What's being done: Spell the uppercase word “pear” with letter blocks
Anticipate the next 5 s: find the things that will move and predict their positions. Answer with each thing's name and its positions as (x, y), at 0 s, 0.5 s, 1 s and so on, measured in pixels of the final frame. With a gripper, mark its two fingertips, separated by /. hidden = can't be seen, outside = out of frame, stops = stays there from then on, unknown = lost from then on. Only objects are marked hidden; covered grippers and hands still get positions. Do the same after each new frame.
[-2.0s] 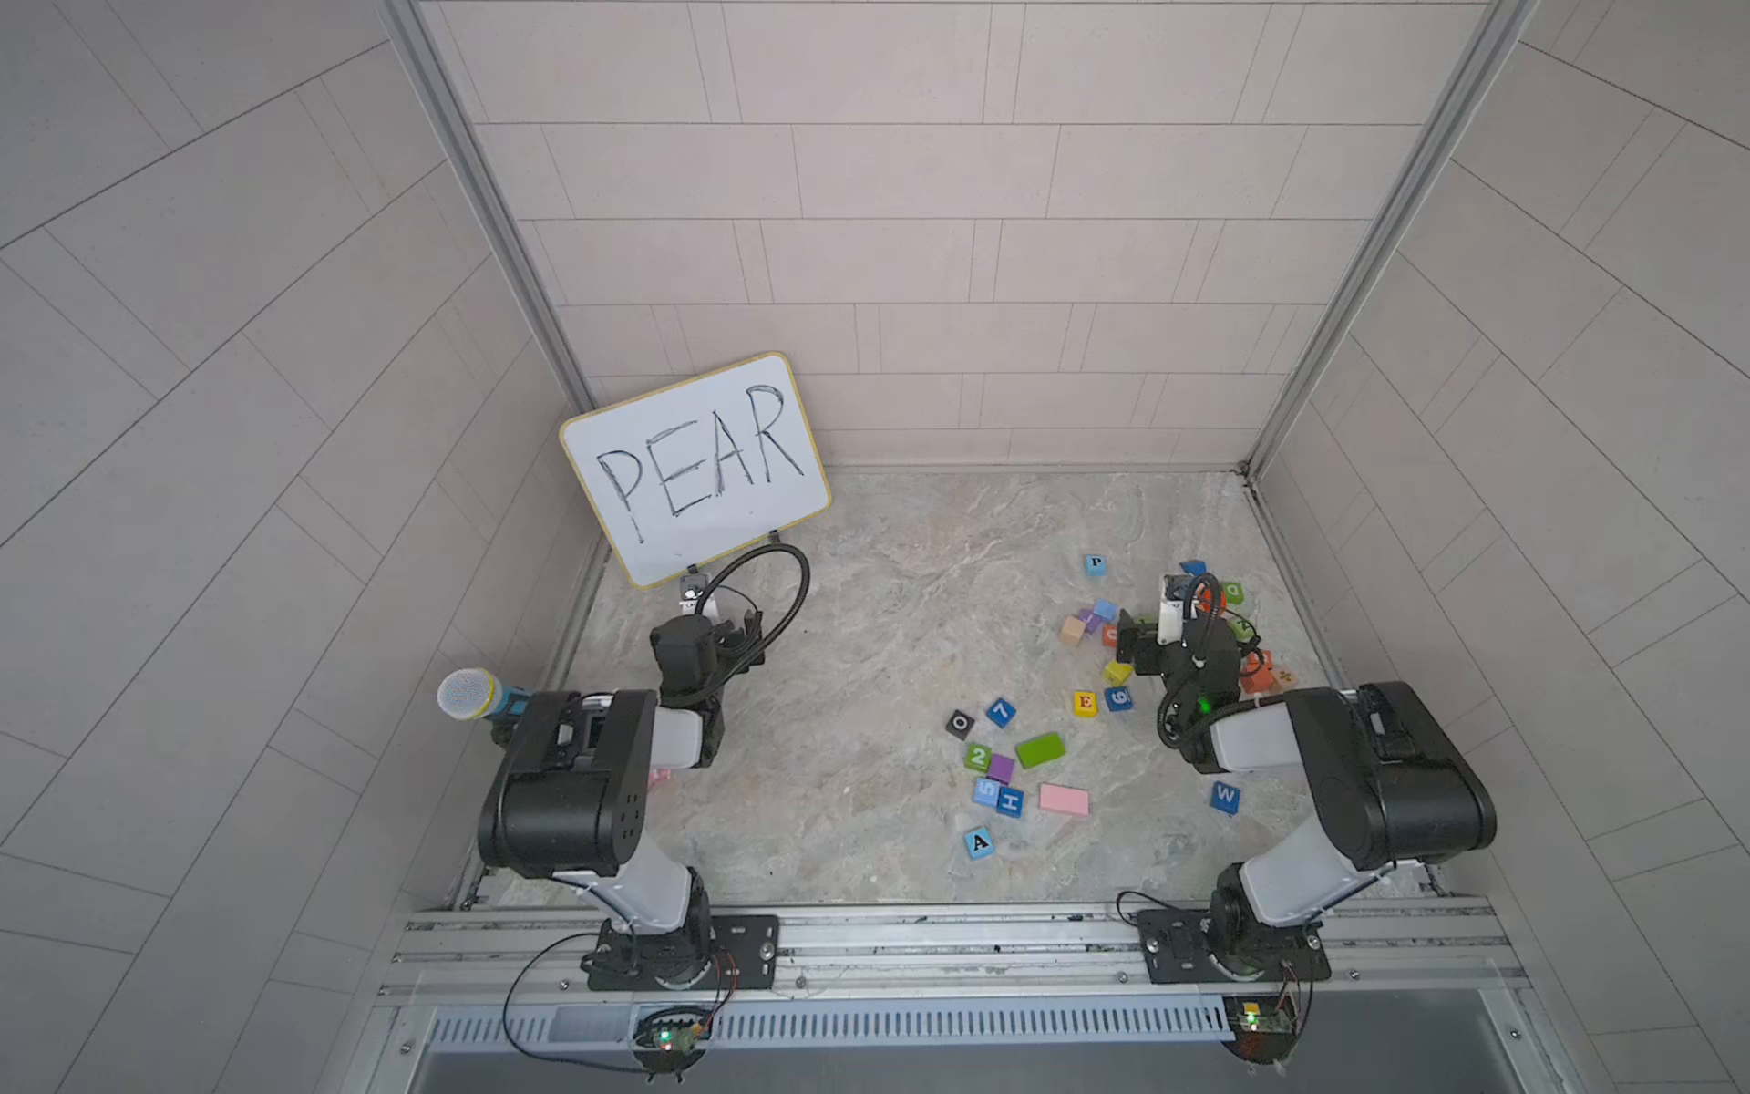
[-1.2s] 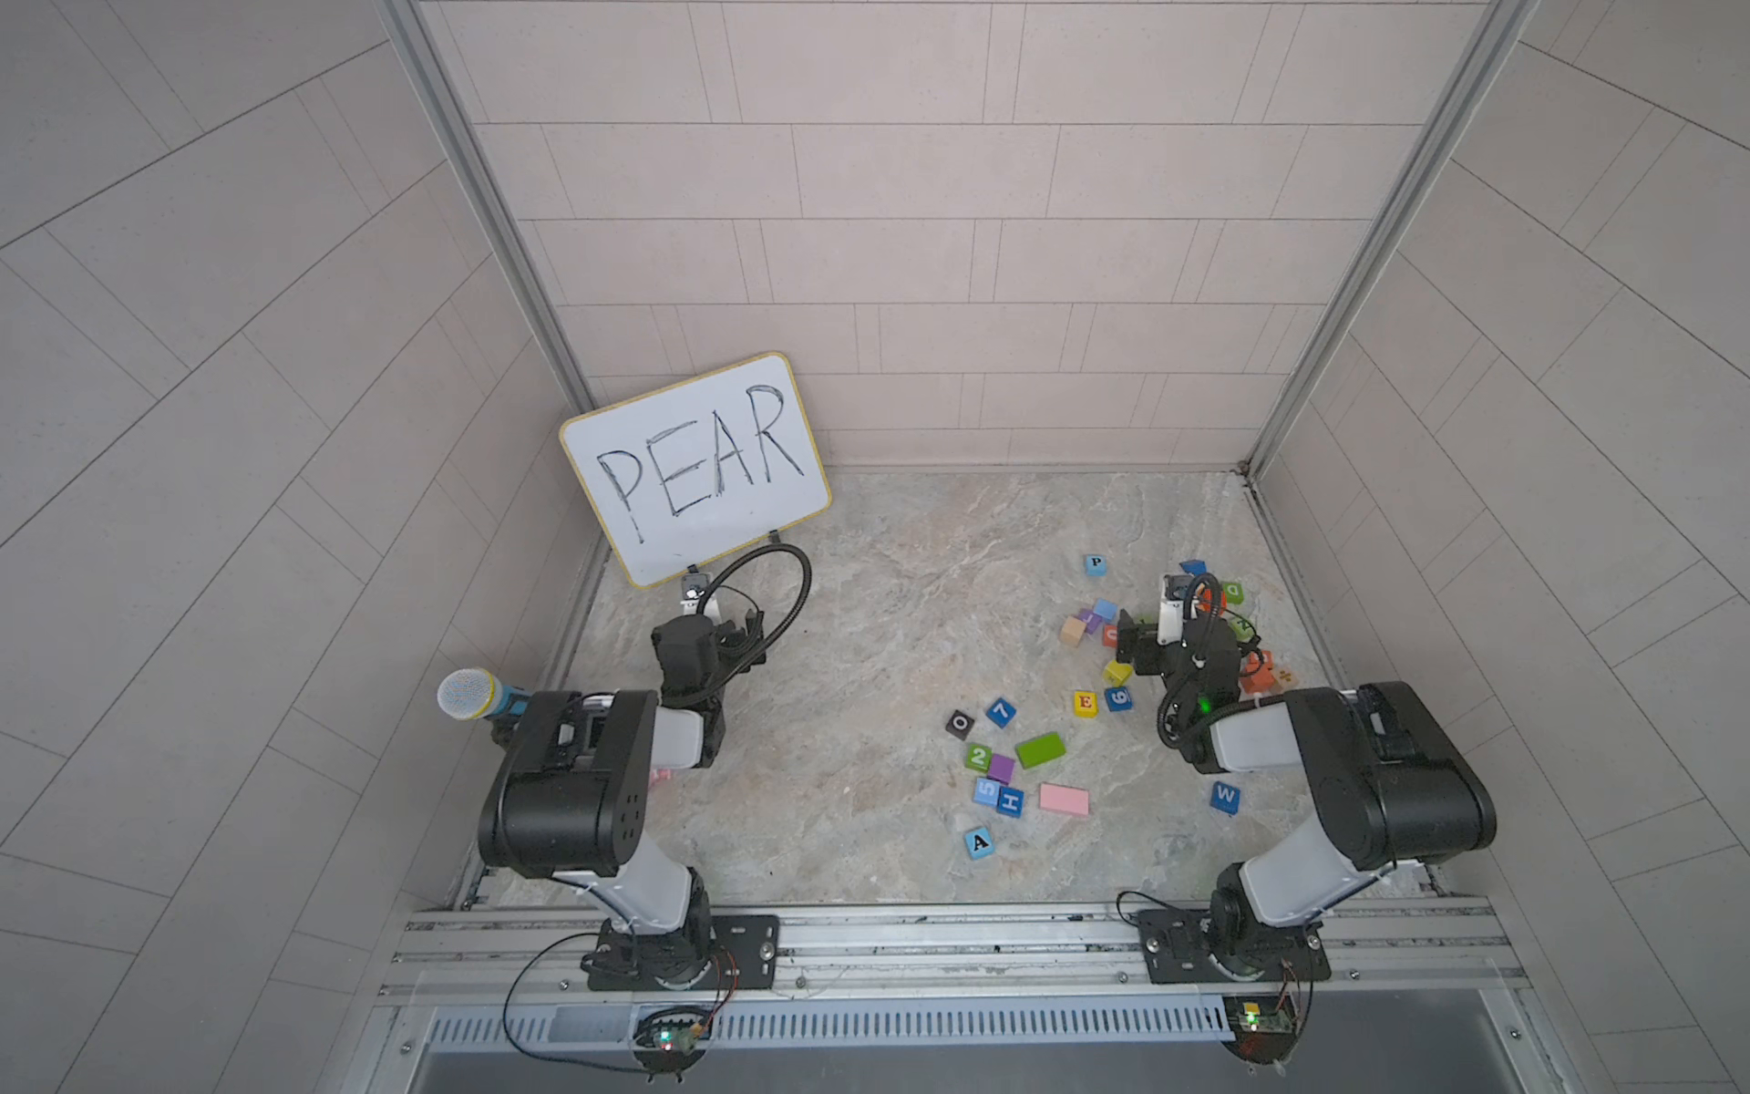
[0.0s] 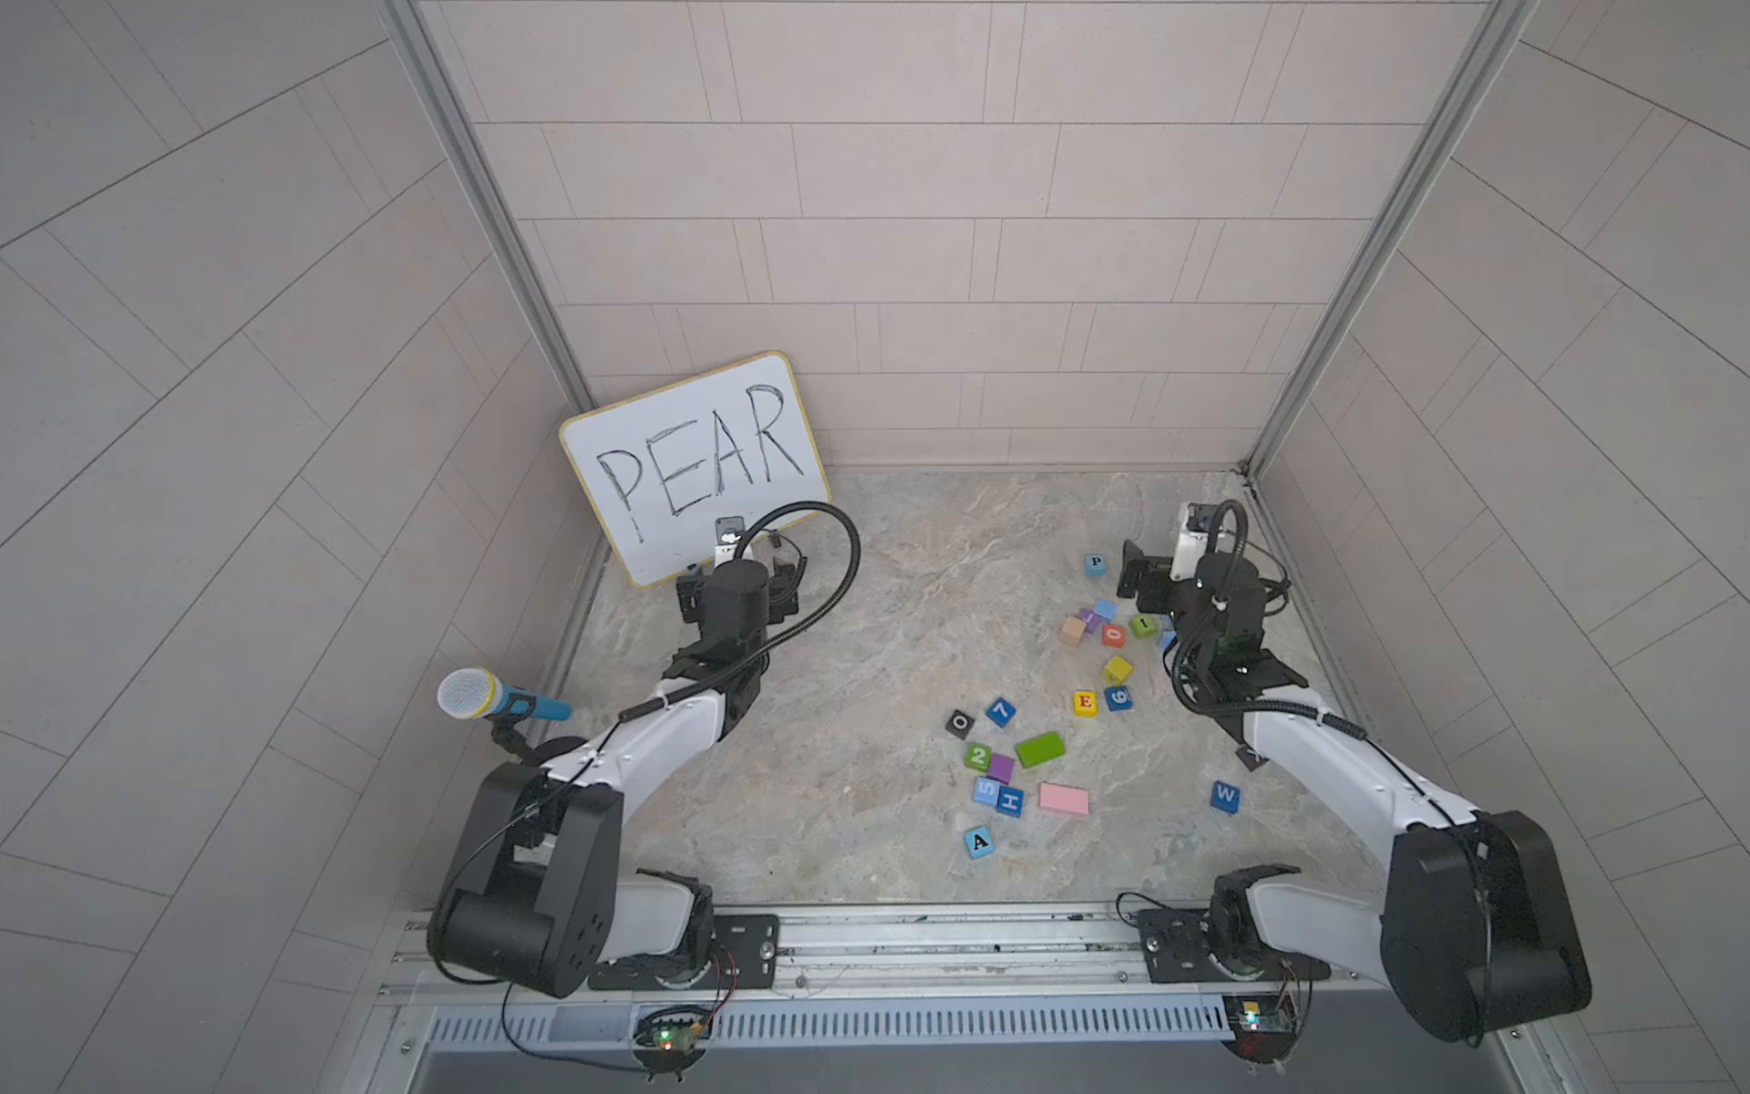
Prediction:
left gripper: (716, 604)/(782, 604) (774, 569)/(834, 574) (844, 576)/(898, 586) (854, 583)/(906, 594) (856, 586)/(908, 597) (859, 588)/(911, 599) (861, 590)/(913, 601) (861, 591)/(913, 602) (815, 591)/(869, 586) (748, 615)/(804, 595) (706, 644)/(758, 615)
right gripper: (1127, 599)/(1189, 604) (1107, 566)/(1162, 569) (1093, 570)/(1145, 567) (1087, 574)/(1135, 568) (1080, 573)/(1125, 566) (1078, 569)/(1117, 563) (1082, 569)/(1109, 563) (1083, 569)/(1107, 563) (1052, 573)/(1076, 566) (947, 590)/(968, 576) (833, 629)/(845, 608)

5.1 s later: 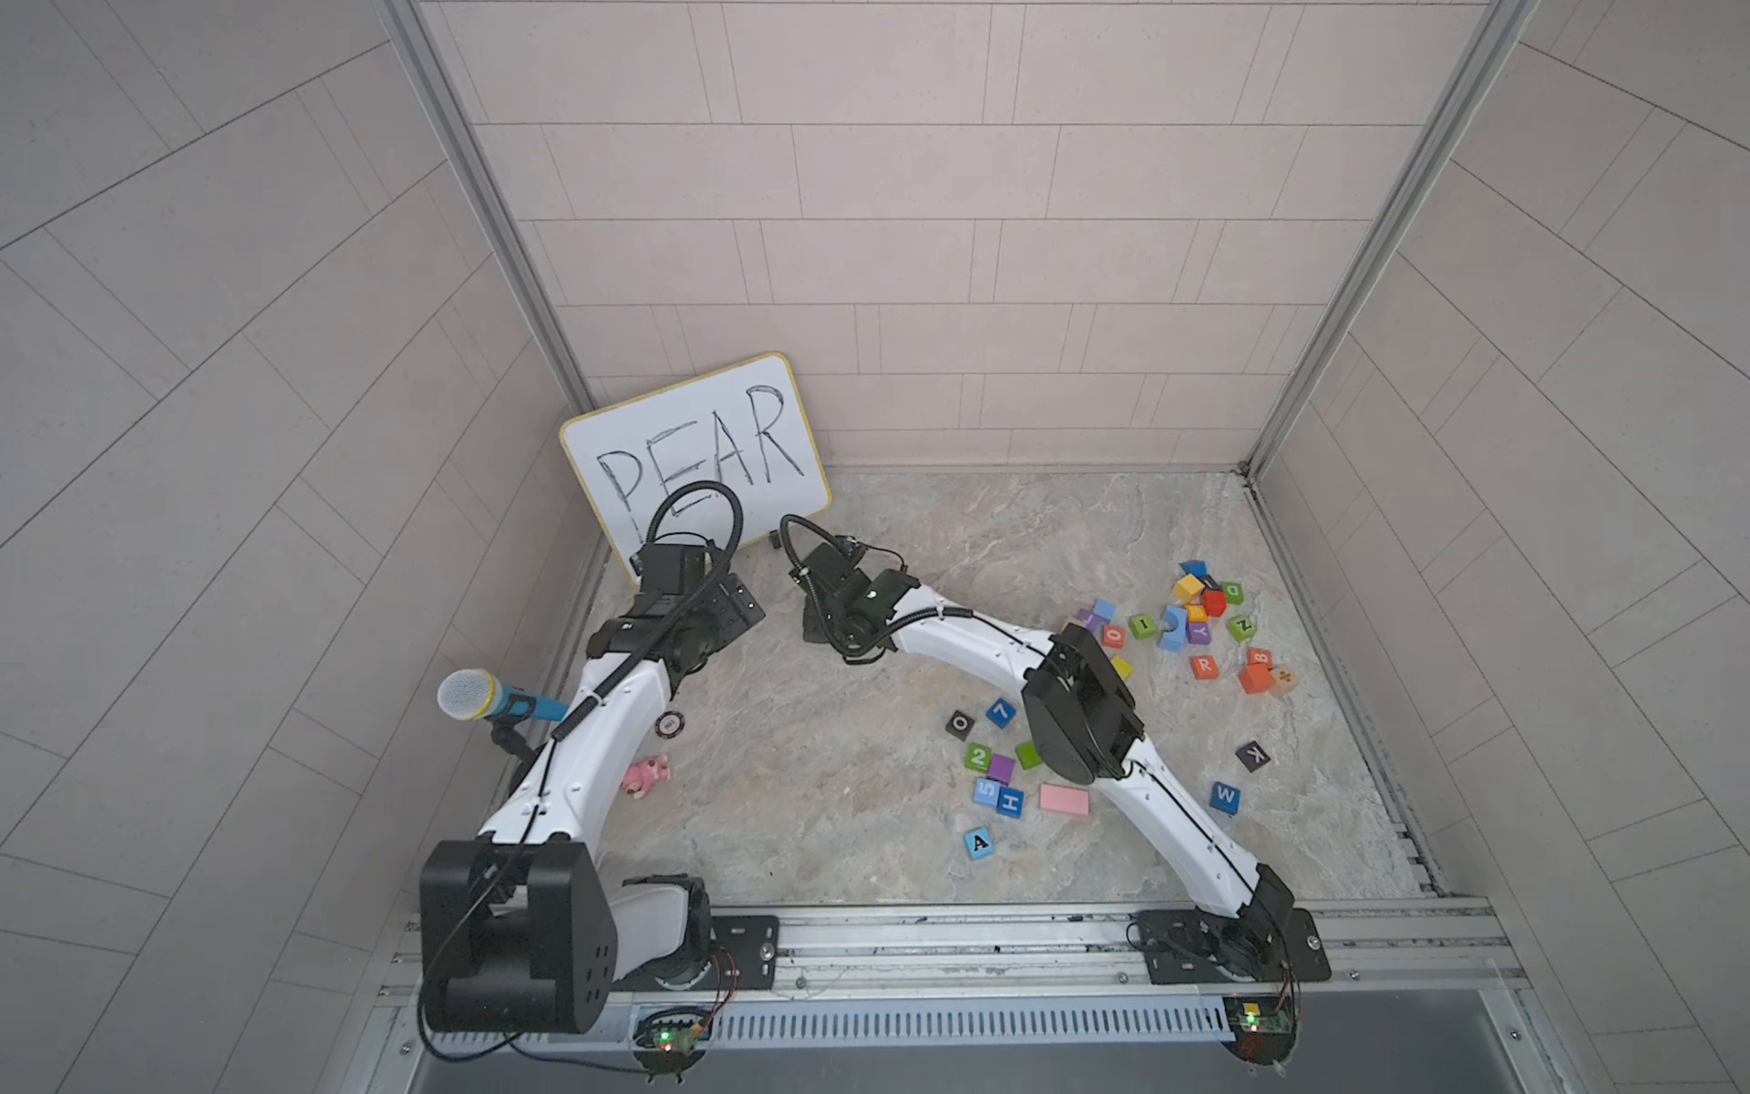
light blue P block: hidden hidden hidden hidden (815, 624) (815, 624) hidden (812, 621) (801, 616) (773, 603) (774, 610)
left gripper: (700, 648)/(752, 618) (704, 651)/(756, 621) (709, 654)/(761, 624) (713, 655)/(765, 626) (734, 640)/(787, 623) (766, 624)/(818, 617) (776, 624)/(828, 624) (794, 621)/(826, 621) (787, 616)/(815, 616) (759, 603)/(787, 603) (760, 610)/(787, 607)
right gripper: (818, 635)/(828, 613) (813, 635)/(824, 613) (809, 635)/(821, 612) (811, 637)/(827, 602) (862, 625)/(879, 581) (933, 626)/(949, 580) (927, 635)/(943, 588) stops

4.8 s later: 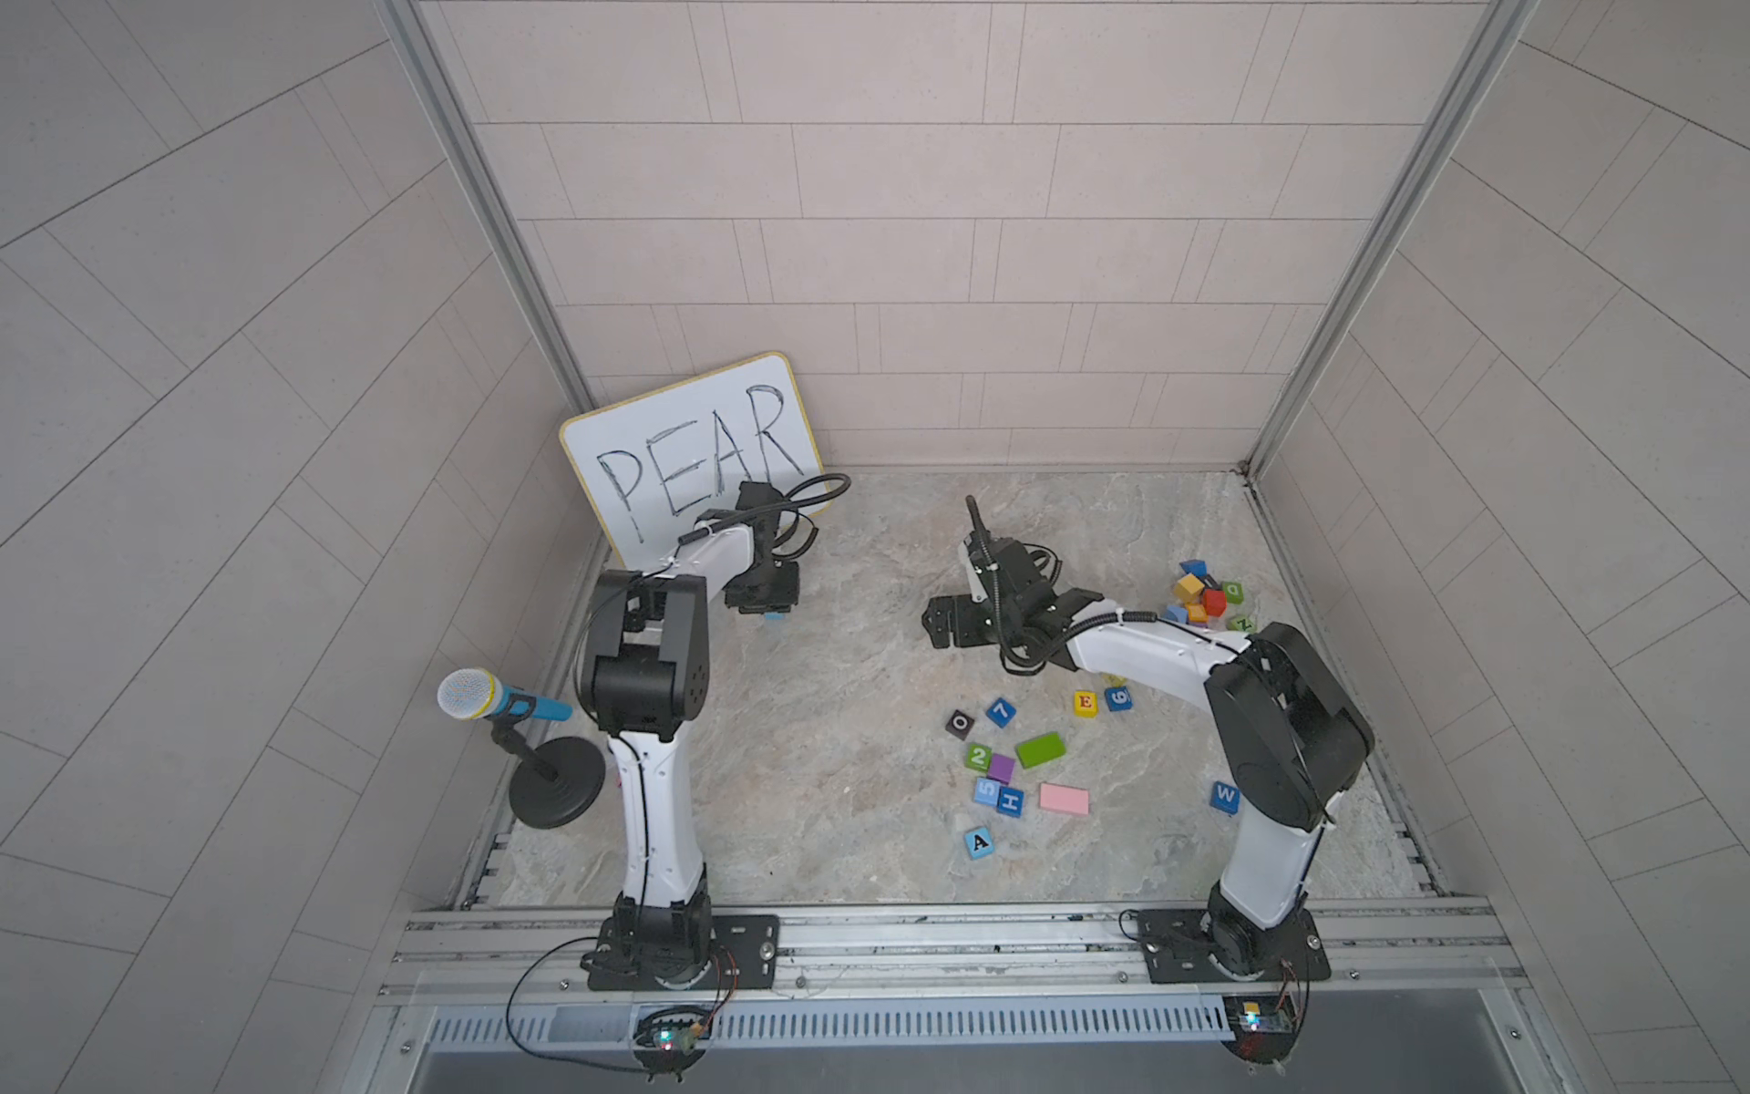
left gripper: (760, 610)/(787, 607) (760, 610)/(787, 607) (755, 610)/(782, 607) (752, 610)/(779, 610) (749, 612)/(777, 612) (731, 606)/(781, 606) (724, 583)/(779, 583) (744, 585)/(802, 585) (770, 604)/(829, 607) (796, 625)/(857, 631) (822, 652)/(882, 663)
right gripper: (930, 645)/(946, 599) (930, 645)/(946, 599) (930, 645)/(946, 599) (930, 645)/(946, 599) (930, 645)/(946, 599) (930, 645)/(946, 598) (936, 641)/(949, 592) (961, 634)/(971, 585) (987, 652)/(997, 601) (1014, 670)/(1025, 618) (1052, 688)/(1061, 636)

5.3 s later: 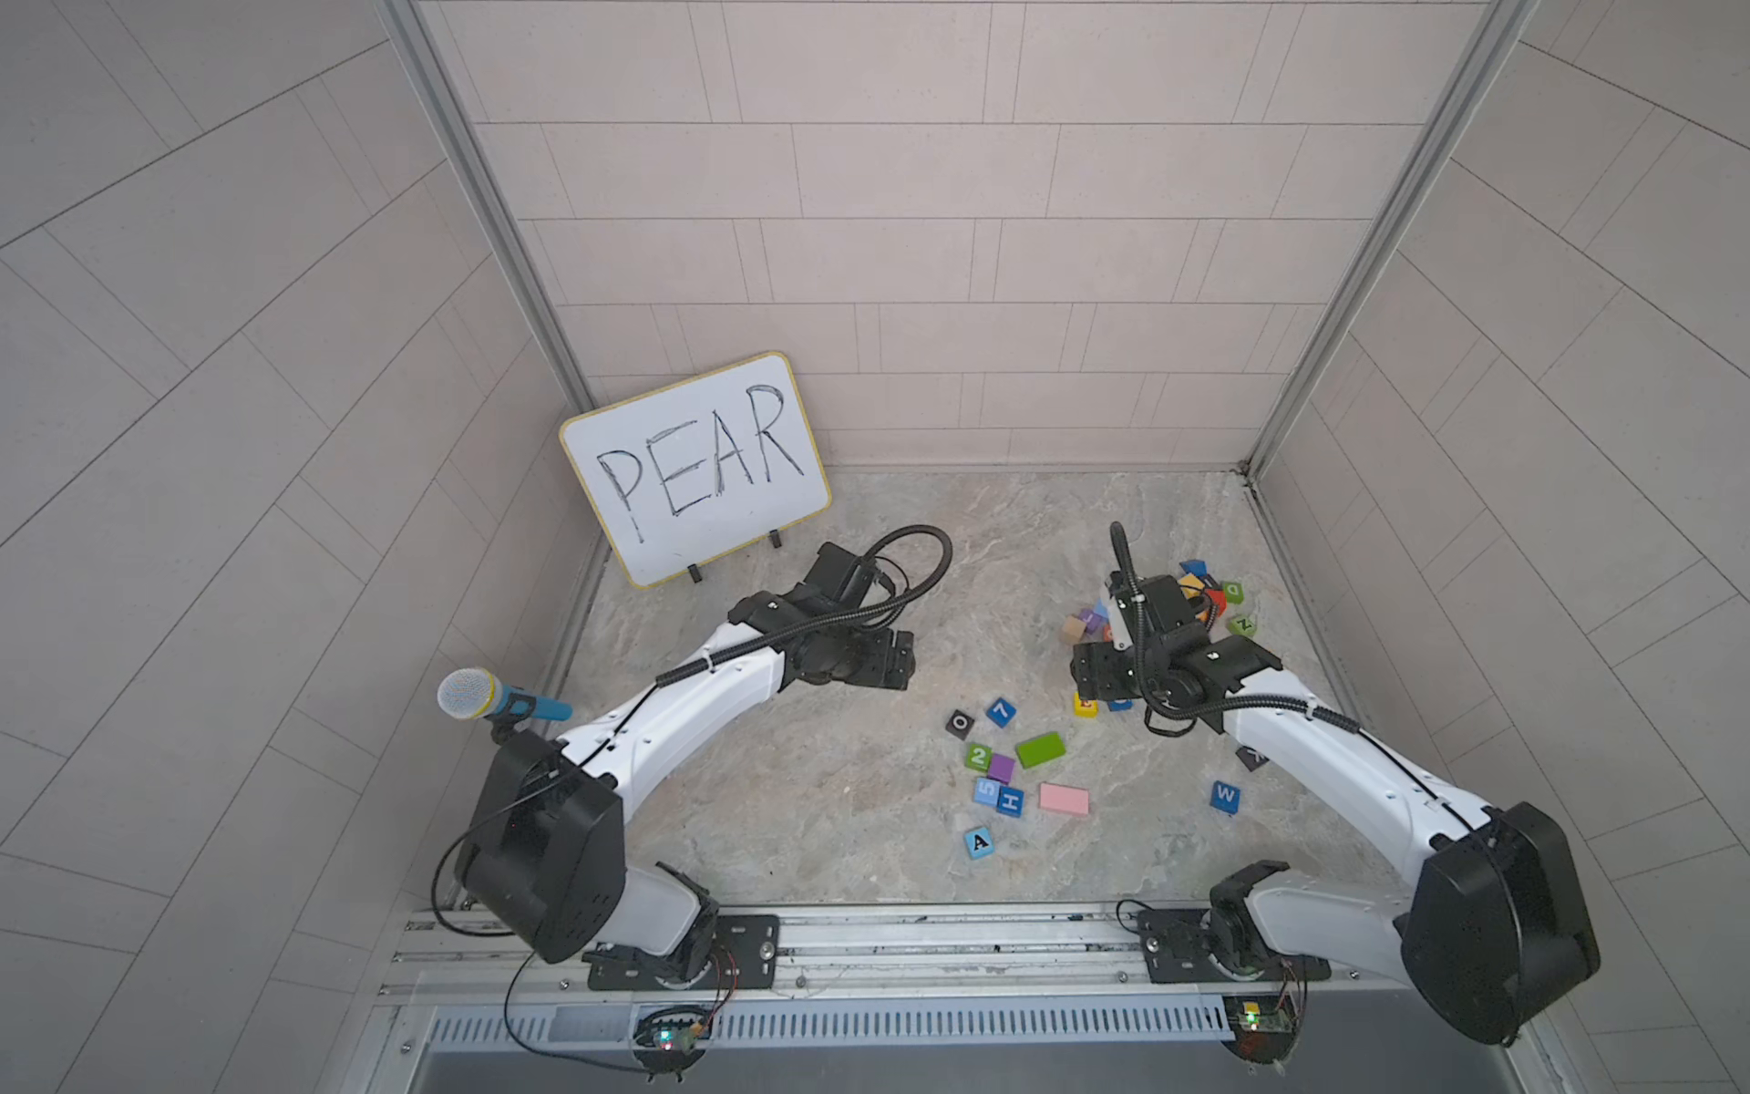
left gripper: (839, 670)/(900, 684) (846, 665)/(906, 679) (848, 665)/(908, 678) (845, 674)/(905, 688) (845, 680)/(905, 694) (844, 680)/(904, 693) (842, 678)/(902, 690) (840, 676)/(900, 687) (781, 648)/(839, 639) (748, 643)/(804, 623) (734, 644)/(789, 621)
right gripper: (1077, 700)/(1086, 648) (1071, 709)/(1080, 660) (1066, 714)/(1080, 669) (1068, 714)/(1084, 673) (1074, 714)/(1087, 684) (1076, 711)/(1087, 687) (1074, 708)/(1085, 685) (1072, 704)/(1083, 682) (980, 667)/(991, 645) (869, 645)/(880, 624) (810, 630)/(821, 608)

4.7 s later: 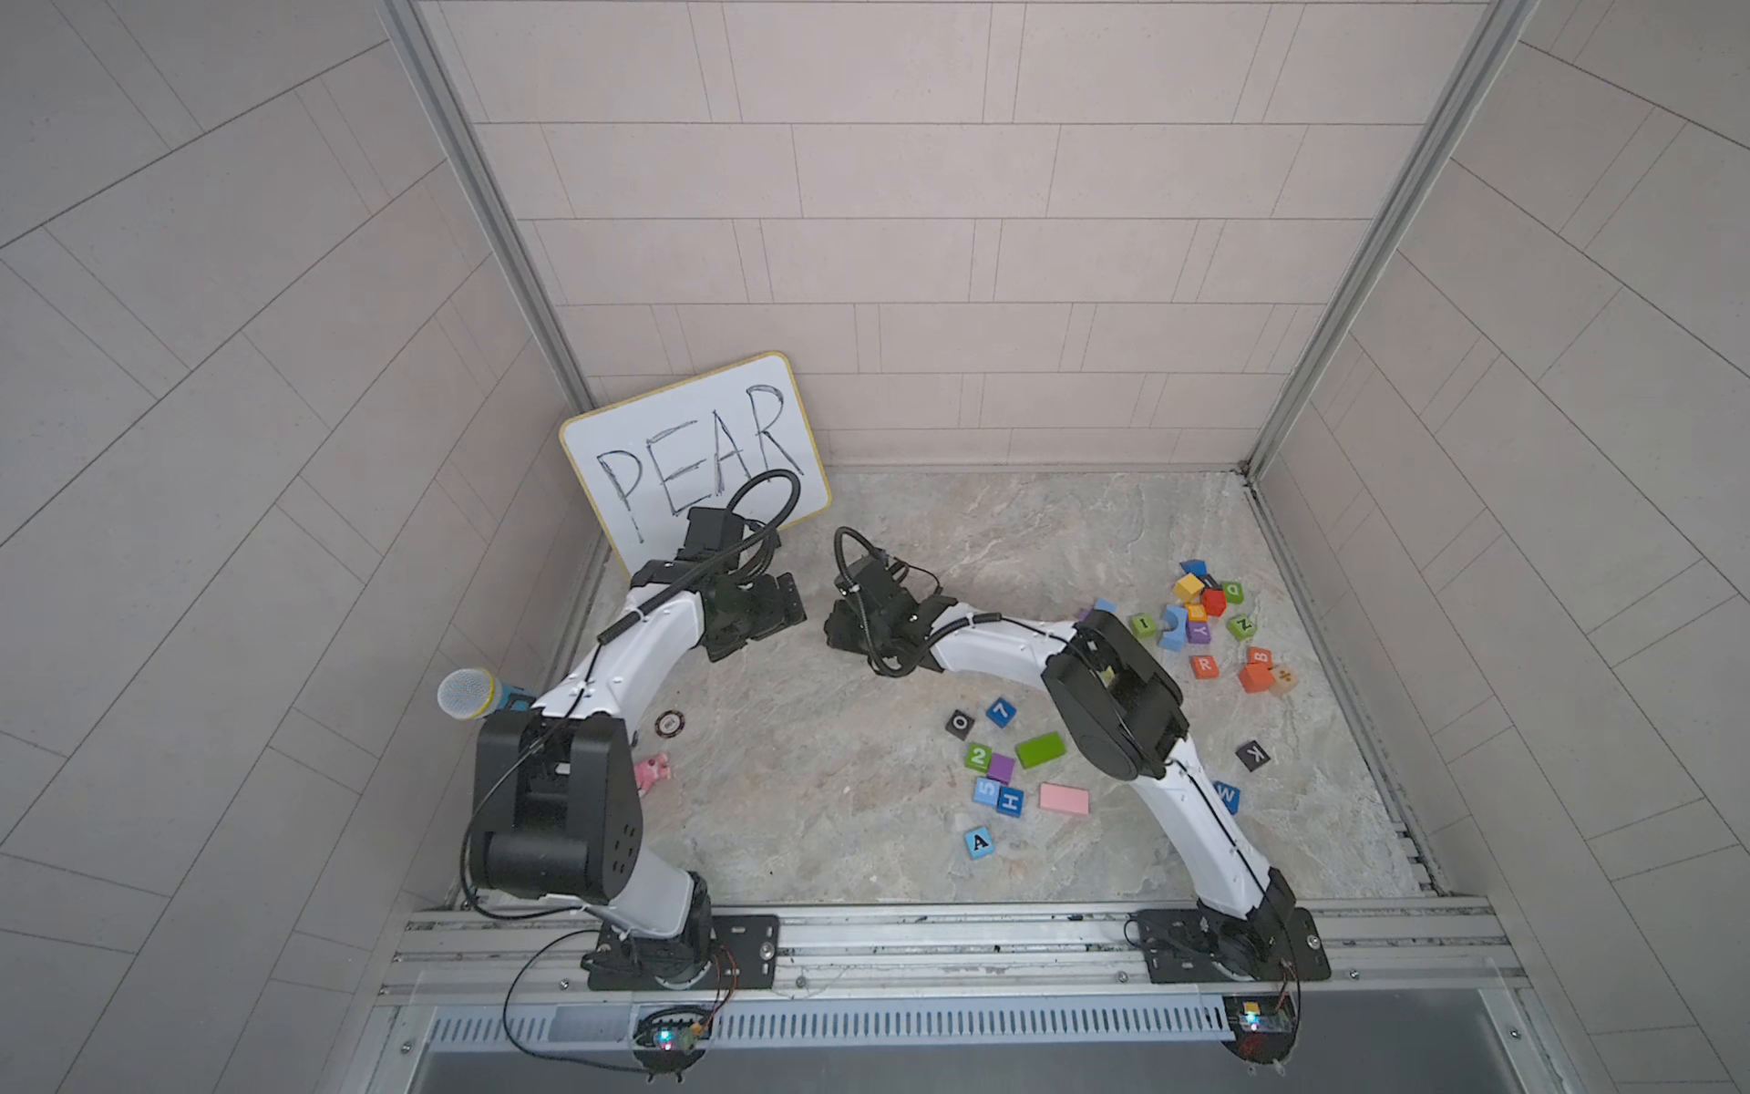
left gripper: (741, 643)/(796, 621) (730, 645)/(785, 621) (727, 648)/(782, 624) (727, 648)/(782, 624) (729, 648)/(784, 624) (740, 653)/(796, 630) (783, 685)/(841, 673) (852, 750)/(913, 757) (911, 804)/(973, 826) (924, 819)/(987, 841) (938, 832)/(998, 853)
right gripper: (831, 640)/(842, 618) (796, 624)/(807, 602) (790, 621)/(801, 599) (787, 621)/(801, 599) (801, 619)/(813, 589) (832, 616)/(843, 578) (901, 626)/(912, 583) (987, 658)/(996, 612) (1056, 685)/(1064, 635) stops

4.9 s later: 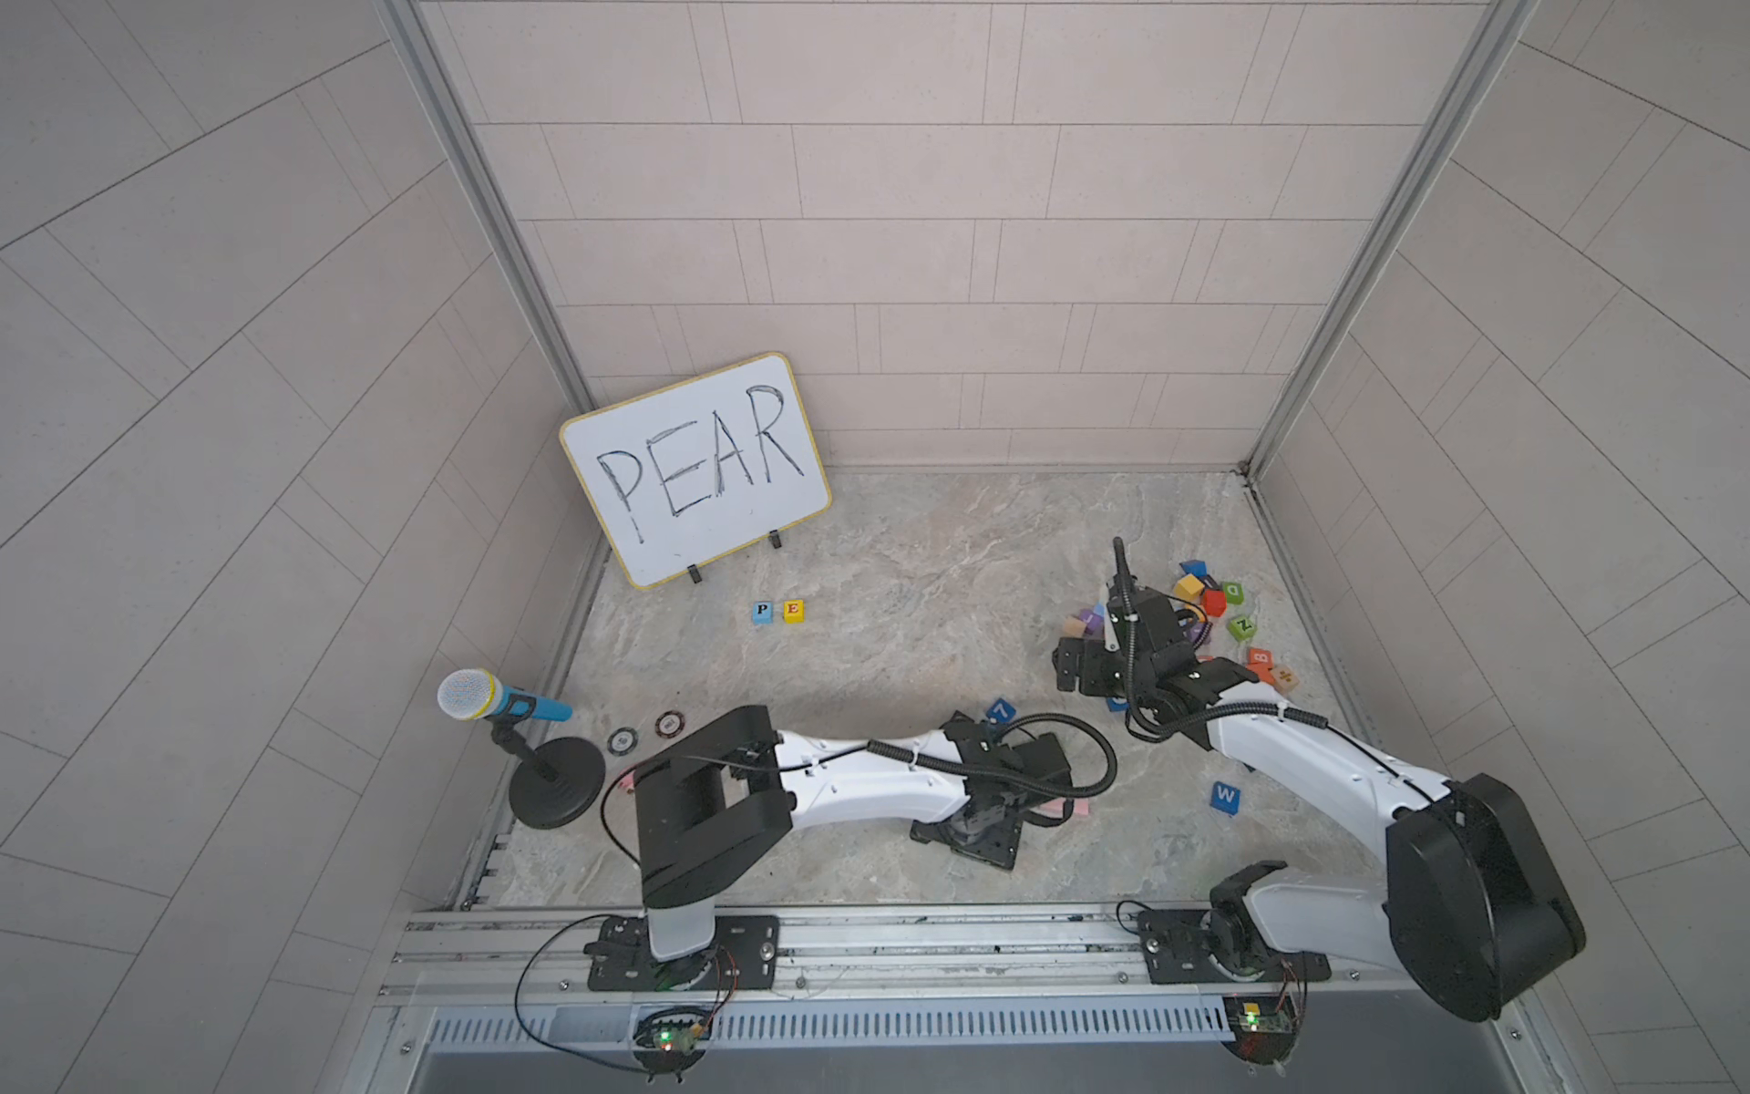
left gripper: (935, 831)/(998, 853) (947, 834)/(996, 852) (957, 836)/(995, 849) (958, 831)/(992, 844) (959, 827)/(989, 839) (955, 809)/(982, 819) (915, 732)/(943, 738) (864, 662)/(891, 663) (839, 633)/(866, 631) (828, 618)/(855, 615) (822, 612)/(850, 609)
right gripper: (1058, 692)/(1069, 643) (1055, 693)/(1066, 644) (1053, 695)/(1064, 645) (1053, 695)/(1064, 645) (1053, 695)/(1064, 645) (1048, 696)/(1058, 647) (1015, 702)/(1018, 653) (972, 721)/(961, 673) (936, 731)/(913, 688) (923, 731)/(894, 690) (925, 734)/(895, 693)

